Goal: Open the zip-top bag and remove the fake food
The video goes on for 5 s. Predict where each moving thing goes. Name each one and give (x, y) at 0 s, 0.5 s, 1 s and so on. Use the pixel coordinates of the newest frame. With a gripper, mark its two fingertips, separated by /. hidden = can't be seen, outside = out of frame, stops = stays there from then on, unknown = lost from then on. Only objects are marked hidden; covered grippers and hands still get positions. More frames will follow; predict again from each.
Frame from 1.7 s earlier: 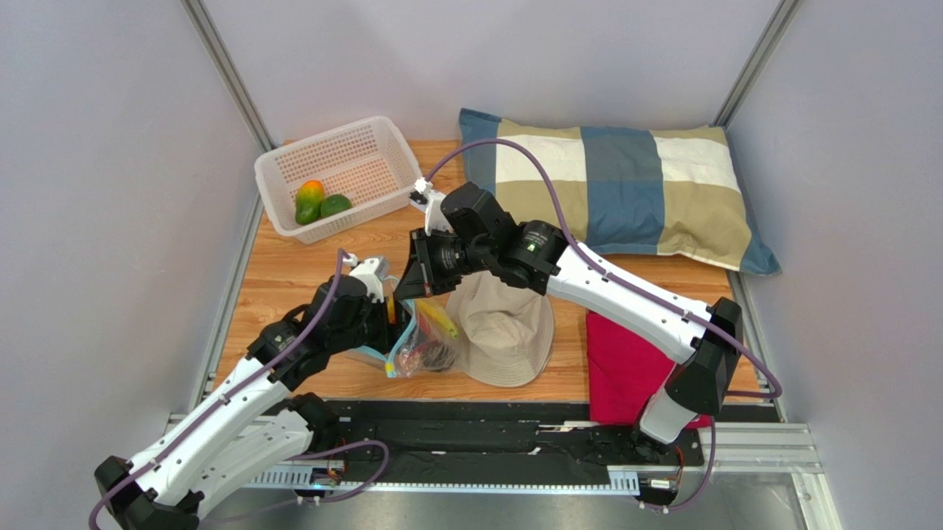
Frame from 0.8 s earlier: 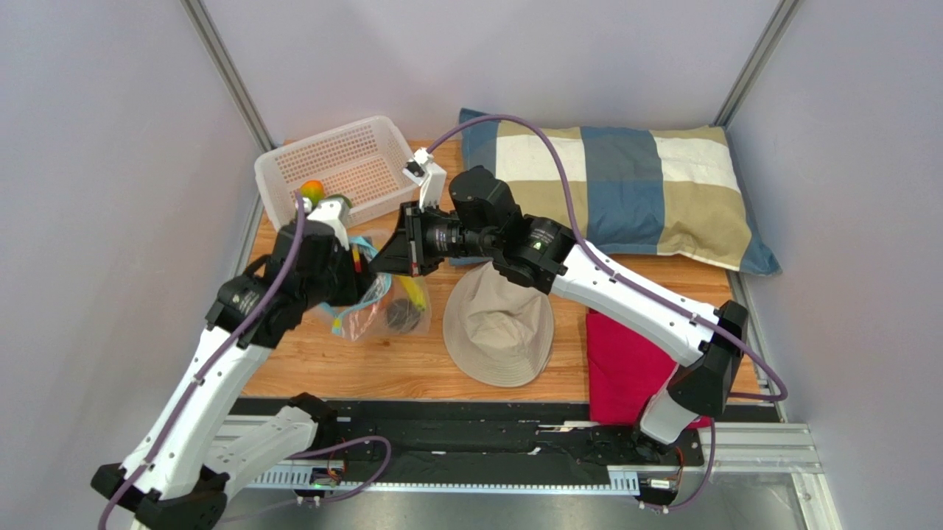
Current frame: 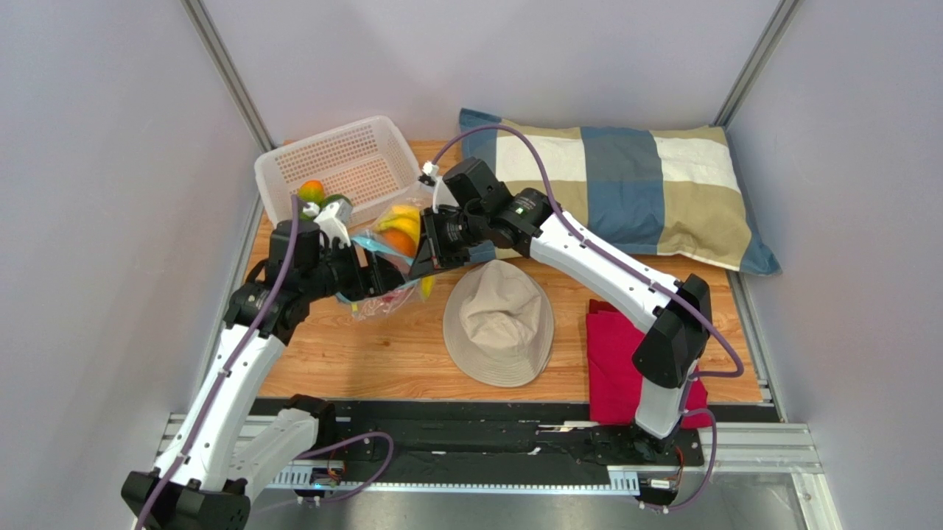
clear zip-top bag: (387, 258) (391, 296) (393, 332) (392, 320) (397, 286) (398, 274) (398, 274) (397, 278) (397, 280) stops
red fake apple: (380, 296) (380, 300) (378, 299) (350, 188) (359, 166) (366, 175) (378, 187) (378, 190) hidden (365, 196) (365, 196)
fake orange: (396, 243) (393, 303) (390, 359) (393, 355) (399, 317) (401, 302) stops
dark purple fake fruit: hidden hidden (420, 378) (421, 374) (422, 339) (422, 324) stops
yellow fake bananas: (405, 236) (407, 290) (408, 341) (405, 336) (414, 300) (418, 286) stops
robot's left gripper: (381, 282)/(406, 277) (379, 321)/(404, 315) (366, 303)/(392, 302) (333, 197)/(363, 186) (349, 168)/(368, 149) (344, 189)/(366, 170) (326, 174)/(351, 158) (393, 221)/(401, 219) (402, 262)/(408, 260) (397, 263)/(404, 261) (397, 297)/(412, 295)
robot's right gripper: (415, 273)/(415, 273) (406, 272)/(406, 272) (407, 285)/(407, 285) (414, 275)/(415, 275) (428, 239)/(428, 239) (419, 233)/(419, 233) (423, 235)/(424, 235) (413, 239)/(413, 239) (409, 235)/(409, 235) (406, 239)/(406, 239) (400, 242)/(400, 242)

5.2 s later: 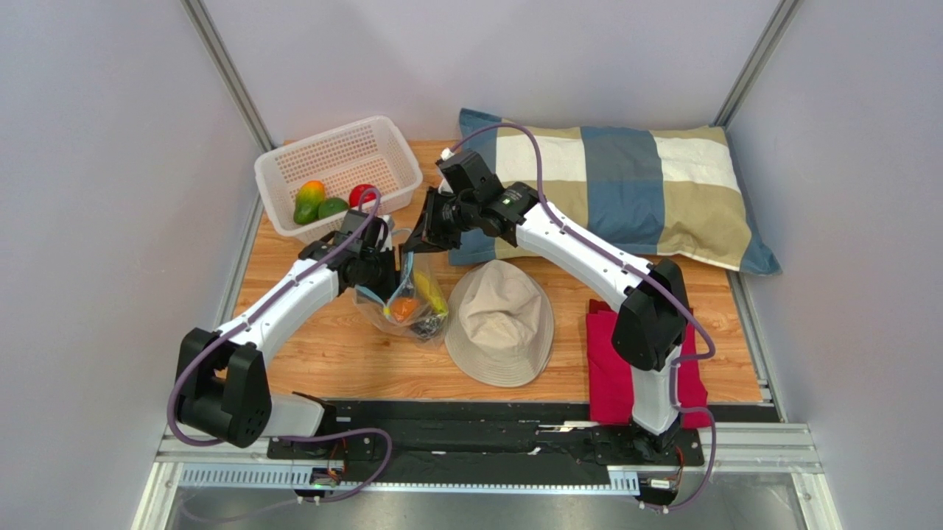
fake orange: (404, 309) (401, 312) (394, 309) (391, 296) (381, 249) (354, 186) (345, 171) (360, 161) (373, 158) (371, 160) (366, 167)
yellow fake bananas: (424, 293) (426, 296) (424, 294) (420, 294) (412, 295) stops
robot's left gripper: (388, 300)/(418, 295) (385, 310)/(417, 306) (386, 298)/(412, 295) (382, 287)/(410, 286) (367, 279)/(395, 279) (343, 188)/(364, 170) (335, 174)/(353, 157) (332, 199)/(355, 181) (351, 222)/(374, 213) (391, 266)/(391, 266) (413, 275)/(415, 274)

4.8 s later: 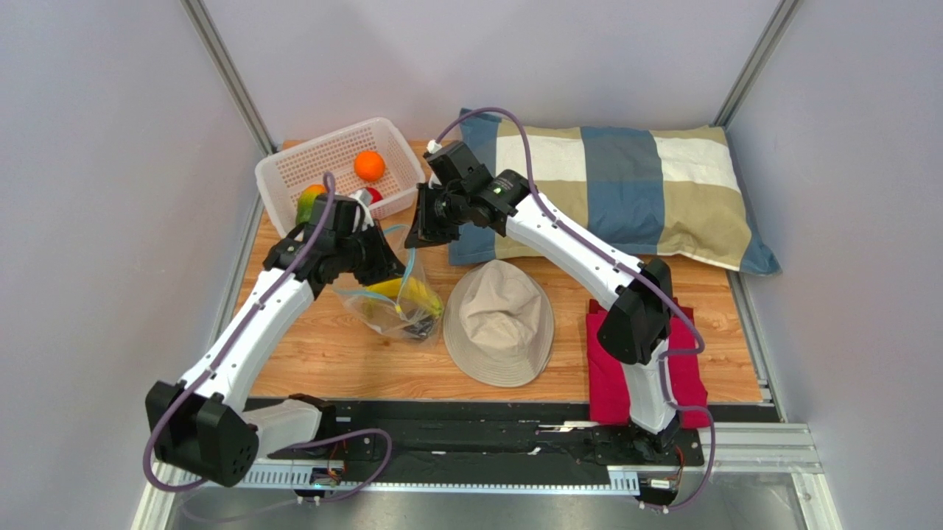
dark purple fake fruit: (418, 324) (421, 320) (421, 312) (410, 306) stops
robot's left gripper: (407, 272)/(407, 272) (410, 297)/(413, 296) (394, 292)/(399, 291) (403, 301)/(416, 298) (412, 297)/(425, 294) (405, 298)/(427, 294) (398, 303)/(422, 299) (399, 312)/(426, 306) (402, 307)/(423, 303) (392, 298)/(419, 292) (403, 305)/(424, 300)
robot's right gripper: (408, 244)/(409, 244) (405, 247)/(405, 247) (376, 244)/(376, 245) (402, 247)/(402, 247) (409, 236)/(409, 236) (413, 243)/(413, 243) (415, 248)/(415, 248) stops

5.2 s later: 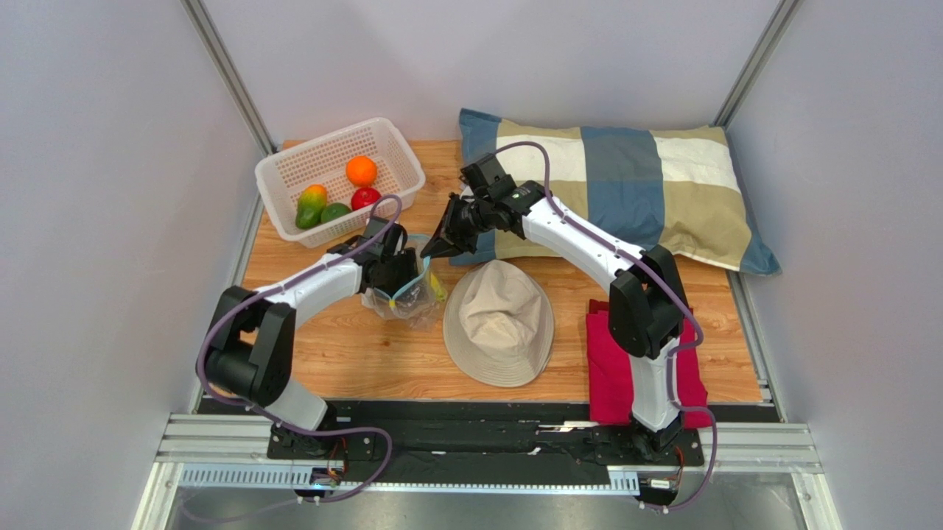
clear zip-top bag: (404, 284) (405, 287) (396, 310) (393, 305) (392, 305) (393, 305) (402, 302) (395, 303) (394, 304) (391, 293) (389, 284)
dark purple fake fruit: (410, 299) (399, 290) (382, 248) (342, 176) (329, 167) (336, 182) stops
yellow fake bananas: (420, 290) (420, 296) (410, 326) (407, 321) (407, 321) (408, 321) (415, 317) (406, 319) (405, 319) (400, 308) (395, 298)
robot's left gripper: (400, 301)/(422, 296) (402, 292)/(422, 291) (378, 254)/(400, 251) (330, 170)/(348, 155) (328, 195)/(348, 177) (314, 197)/(345, 175) (342, 289)/(372, 270) (338, 315)/(365, 283) (345, 309)/(365, 279) (357, 283)/(357, 283) (368, 251)/(368, 251)
robot's right gripper: (424, 254)/(424, 254) (428, 250)/(428, 250) (427, 255)/(427, 255) (419, 255)/(419, 255) (416, 255)/(416, 255) (417, 255)/(417, 255) (420, 253)/(421, 253) (412, 255)/(413, 256) (408, 259)/(409, 259) (409, 253)/(409, 253) (416, 234)/(436, 229)

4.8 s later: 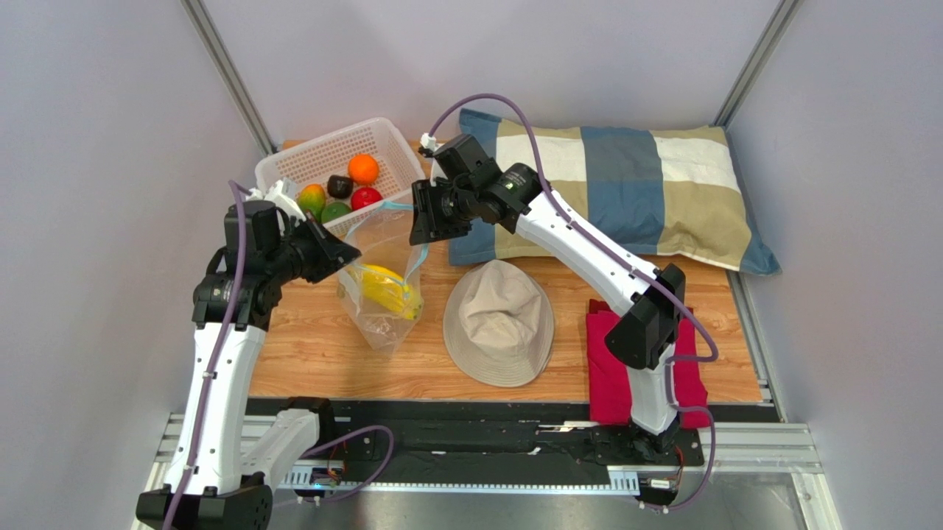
clear zip-top bag: (382, 275) (405, 302) (398, 301) (394, 307) (392, 309) (395, 314) (393, 313) (408, 259) (412, 234) (411, 244) (406, 249)
yellow fake bananas: (389, 290) (408, 313) (398, 309) (397, 309) (394, 313) (397, 318) (400, 316) (410, 268) (407, 246) (402, 253) (394, 259)
robot's left gripper: (359, 251)/(359, 251) (375, 263)/(375, 263) (378, 260)/(378, 260) (378, 267)/(378, 267) (336, 288)/(354, 277) (358, 328)/(362, 323) (340, 283)/(363, 267) (310, 288)/(348, 269) (370, 283)/(393, 267) (385, 273)/(385, 273) (386, 279)/(386, 279)
robot's right gripper: (413, 241)/(428, 239) (418, 220)/(425, 217) (409, 275)/(410, 275) (390, 290)/(404, 284) (394, 301)/(409, 295) (397, 315)/(418, 307) (404, 321)/(413, 318) (412, 267)/(421, 269) (412, 246)/(420, 251) (407, 259)/(416, 265) (402, 267)/(409, 272)

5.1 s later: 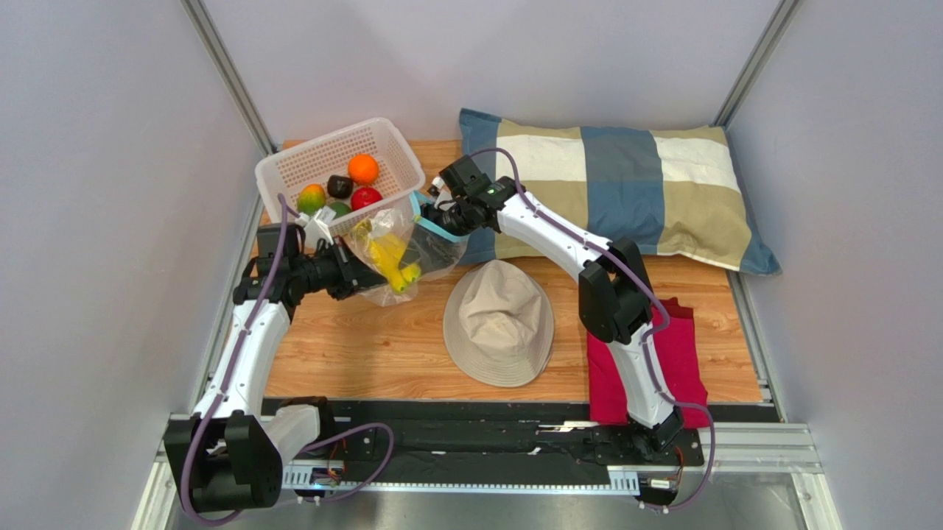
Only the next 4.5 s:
clear zip-top bag: (405, 250) (412, 271) (404, 281) (366, 274) (348, 287) (341, 285) stops
fake orange: (362, 169) (362, 169) (362, 169) (362, 169) (362, 169) (362, 169) (362, 169) (358, 170) (329, 172) (333, 171)
yellow fake bananas: (392, 261) (397, 281) (398, 283) (421, 271) (437, 284) (416, 180) (386, 146) (376, 160) (380, 178) (380, 178)
robot's left gripper: (386, 280)/(386, 280) (388, 301)/(388, 301) (373, 305)/(373, 305) (327, 290)/(327, 290) (284, 294)/(284, 294) (290, 324)/(308, 306) (277, 337)/(307, 302) (273, 317)/(305, 285) (343, 256)/(380, 235) (402, 275)/(435, 277)
robot's right gripper: (400, 267)/(411, 274) (403, 287)/(420, 296) (415, 289)/(419, 291) (440, 279)/(446, 281) (455, 293)/(463, 290) (456, 210)/(464, 209) (404, 169)/(412, 168) (383, 168)/(417, 163) (416, 190)/(459, 190) (576, 292)/(624, 301)

